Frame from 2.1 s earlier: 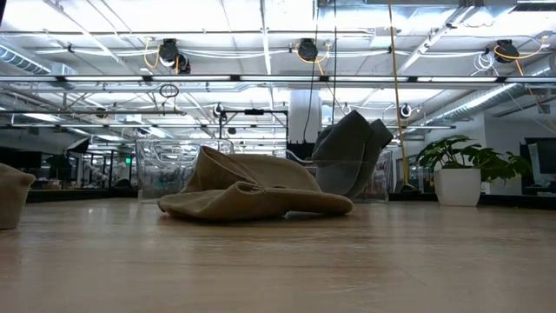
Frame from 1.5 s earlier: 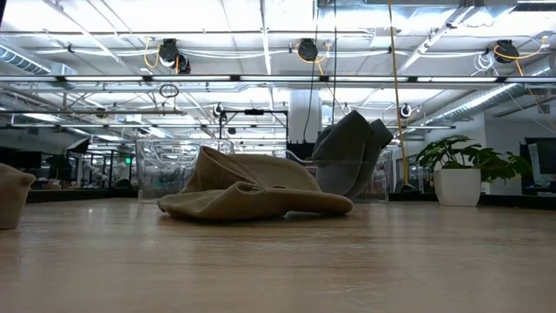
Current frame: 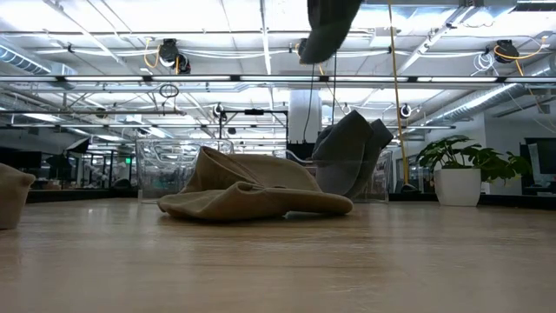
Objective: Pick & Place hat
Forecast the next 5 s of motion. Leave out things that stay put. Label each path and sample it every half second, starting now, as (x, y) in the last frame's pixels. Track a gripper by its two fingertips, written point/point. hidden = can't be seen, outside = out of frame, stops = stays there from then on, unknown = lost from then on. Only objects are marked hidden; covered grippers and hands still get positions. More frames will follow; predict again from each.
dark gray cap: (332, 16) (325, 45) (315, 81) (312, 116) (313, 142) (309, 152) (302, 151) (308, 154) stops
robot's right gripper: outside (310, 4)/(310, 4) (302, 44)/(303, 44) (296, 80)/(296, 80) (315, 113)/(315, 113) (324, 135)/(325, 135) (304, 124)/(305, 124) (312, 129)/(320, 130) (305, 75)/(322, 82) (311, 1)/(324, 16) outside

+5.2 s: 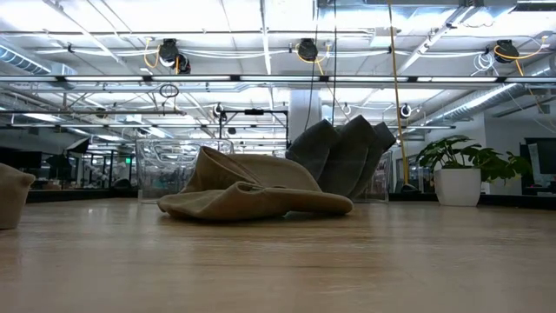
tan cap: hidden hidden hidden hidden hidden hidden hidden hidden (539, 136) (464, 64) (361, 25)
robot's right gripper: outside outside outside outside outside outside outside outside outside (450, 22)/(450, 22) outside

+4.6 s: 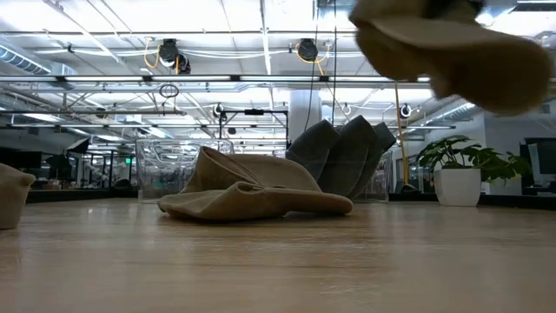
tan cap: (452, 51) (347, 21) (318, 14) (296, 13) (297, 13) (296, 13) (295, 13) (296, 13) (294, 13) (219, 11) (203, 16)
robot's right gripper: (424, 13)/(424, 13) outside outside outside outside outside outside outside outside outside outside

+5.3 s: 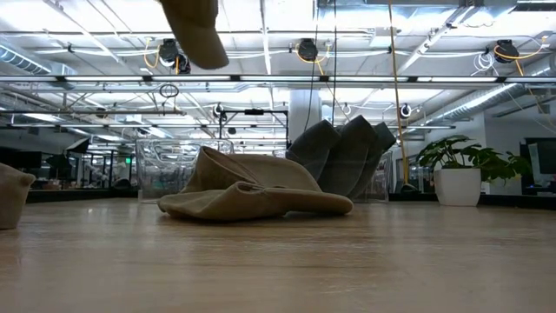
tan cap: (192, 19) (199, 47) (205, 75) (211, 103) (212, 127) (212, 144) (213, 150) stops
robot's left gripper: outside outside (200, 39)/(200, 39) (205, 74)/(204, 74) (212, 95)/(212, 95) (216, 112)/(216, 112) (216, 123)/(216, 122) (212, 95)/(215, 93) (209, 53)/(217, 41) (206, 2)/outside outside
robot's right gripper: outside outside outside (280, 3)/(287, 3) (281, 8)/(288, 6) (282, 8)/(288, 6) (282, 10)/(289, 8) (282, 9)/(289, 8) (282, 9)/(288, 8) outside/(283, 0) outside/(293, 1)

